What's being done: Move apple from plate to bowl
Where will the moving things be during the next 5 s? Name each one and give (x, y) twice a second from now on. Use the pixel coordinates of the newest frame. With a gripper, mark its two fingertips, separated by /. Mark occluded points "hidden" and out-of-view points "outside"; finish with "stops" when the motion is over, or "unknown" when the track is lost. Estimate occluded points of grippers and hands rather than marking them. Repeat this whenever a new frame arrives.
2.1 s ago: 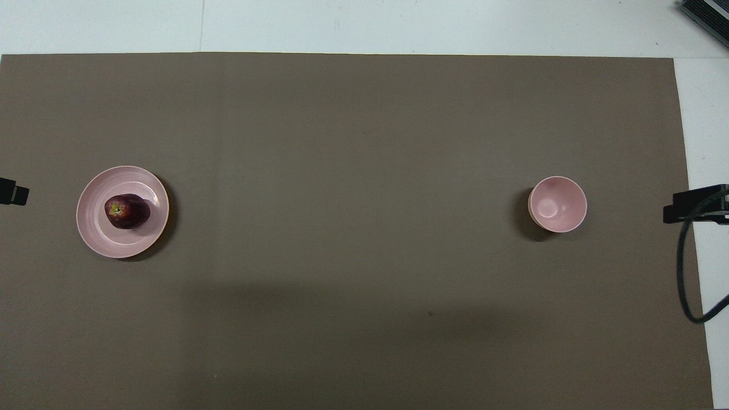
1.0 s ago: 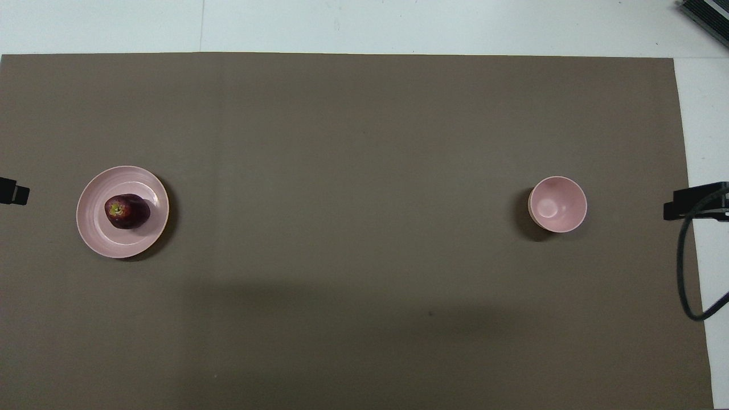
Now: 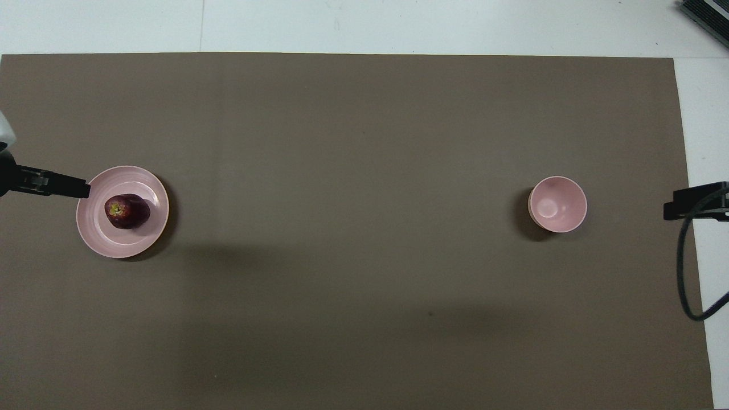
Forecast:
dark red apple: (126, 211) (126, 211) (125, 211) (124, 210) (125, 204) (159, 197) (223, 193) (283, 195) (322, 203) (344, 205) (352, 199)
robot's left gripper: (81, 190)/(26, 183) (119, 200)/(72, 194) (139, 209)/(96, 203) (131, 208)/(100, 205) (123, 201)/(91, 197) (158, 193)/(130, 192) (220, 185)/(199, 188) (283, 187)/(266, 192) (325, 197)/(308, 203) (346, 200)/(328, 205) (352, 192)/(332, 198)
robot's right gripper: outside/(669, 212) outside/(669, 212) outside/(669, 212) outside/(669, 212) outside/(670, 212) outside/(663, 212) (660, 210)/(602, 210) (525, 222)/(479, 199) (430, 229)/(402, 185) (398, 215)/(387, 160) (379, 214)/(372, 160)

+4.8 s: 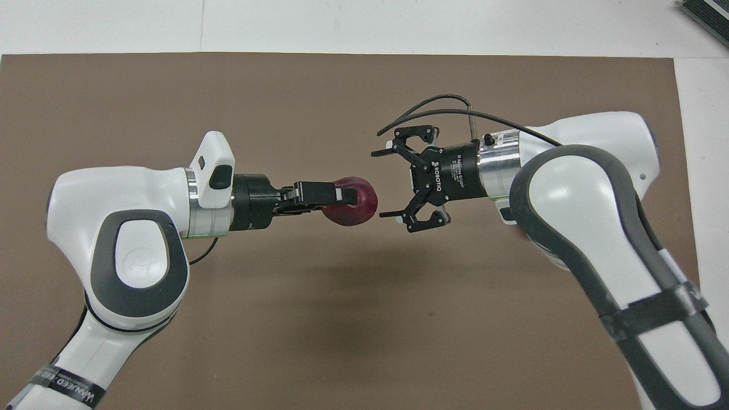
dark red apple: (350, 200) (355, 196) (361, 197) (368, 196) (395, 191) (481, 211) (562, 216) (558, 209) stops
robot's left gripper: (348, 194)/(329, 200) (354, 188)/(334, 196) (366, 188)/(345, 196) (367, 187)/(346, 196) (367, 183)/(336, 195) (332, 203)/(290, 194) (256, 204)/(212, 190) (195, 180)/(142, 167) (129, 175)/(63, 162) (125, 175)/(59, 163) (103, 171)/(35, 162)
robot's right gripper: (382, 212)/(375, 158) (371, 220)/(363, 166) (362, 219)/(355, 176) (363, 218)/(356, 176) (387, 210)/(379, 170) (490, 227)/(466, 201) (576, 223)/(545, 210) (569, 215)/(539, 204) (572, 212)/(543, 201) (578, 214)/(539, 199) (602, 195)/(558, 181)

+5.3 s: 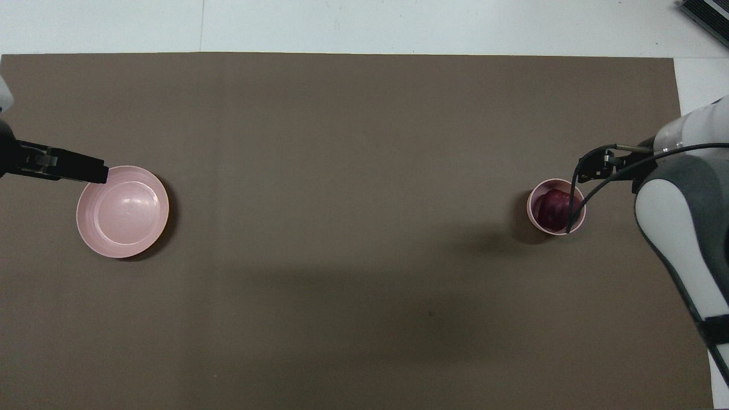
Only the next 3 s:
robot's left gripper: (103, 175)/(35, 165) (92, 178)/(23, 171) (75, 177)/(6, 172) (76, 177)/(6, 172) (76, 177)/(6, 172) (76, 179)/(7, 174) (63, 209)/outside
robot's right gripper: (634, 188)/(583, 178) (699, 209)/(636, 200) outside/(666, 228) outside/(671, 238) outside/(670, 232) outside/(674, 227) outside/(673, 227)

